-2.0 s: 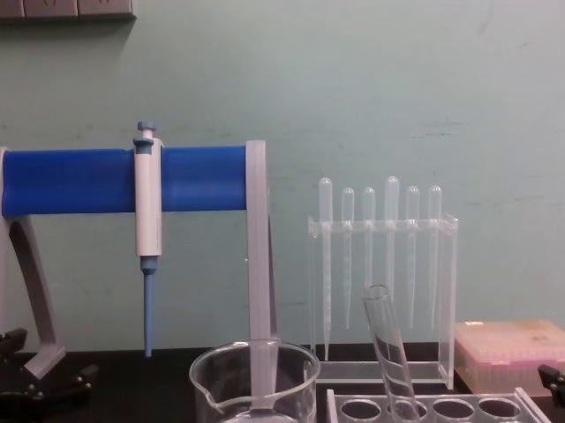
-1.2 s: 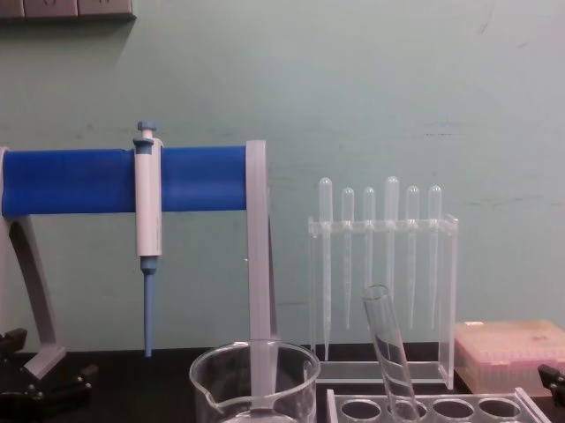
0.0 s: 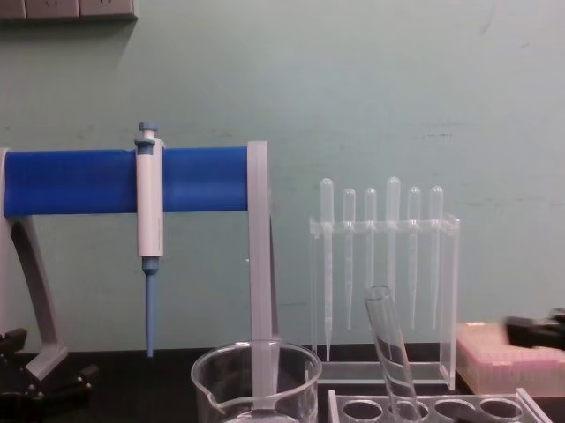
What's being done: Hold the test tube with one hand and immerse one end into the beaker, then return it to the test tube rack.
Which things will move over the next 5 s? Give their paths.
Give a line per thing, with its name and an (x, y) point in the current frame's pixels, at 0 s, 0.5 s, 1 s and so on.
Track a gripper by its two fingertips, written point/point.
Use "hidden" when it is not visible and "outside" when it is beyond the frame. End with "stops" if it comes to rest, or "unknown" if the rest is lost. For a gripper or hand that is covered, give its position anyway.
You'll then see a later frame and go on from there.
glass test tube: (399, 390) (399, 390) (399, 390) (402, 369) (411, 317) (420, 277) (428, 270) stops
robot's right gripper: outside/(506, 334) (347, 399)/(400, 319) (341, 371)/(381, 321) (364, 340)/(378, 324) (380, 261)/(395, 253) (387, 200)/(401, 193) (396, 201)/(410, 197) stops

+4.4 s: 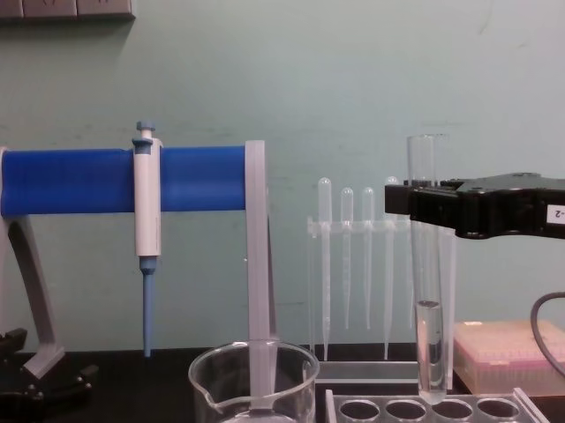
glass test tube: (427, 270) (427, 270) (427, 270) (427, 270) (427, 270) (427, 270) (427, 270) (427, 270) (328, 251) (269, 289) (269, 369)
robot's right gripper: (395, 201)/(409, 196) (395, 201)/(409, 196) (395, 201)/(409, 196) (395, 201)/(409, 196) (395, 201)/(409, 196) (395, 201)/(409, 196) (395, 201)/(409, 196) (395, 201)/(409, 196) (298, 135)/(312, 132) (239, 227)/(254, 222) (241, 309)/(256, 302)

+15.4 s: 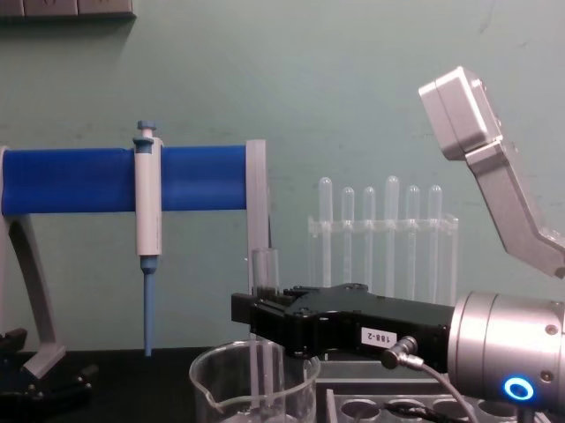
glass test tube: (270, 371) (269, 358) (274, 308) (310, 167) (358, 236) (407, 305) (400, 349) (397, 377) (397, 382) stops
robot's right gripper: (241, 307)/(256, 301) (241, 307)/(256, 301) (238, 238)/(253, 233) (301, 71)/(317, 69) (383, 176)/(397, 172) (376, 237)/(389, 231) (365, 287)/(378, 279) (357, 318)/(371, 309) (369, 353)/(407, 324) (510, 354)/outside (535, 345)/outside

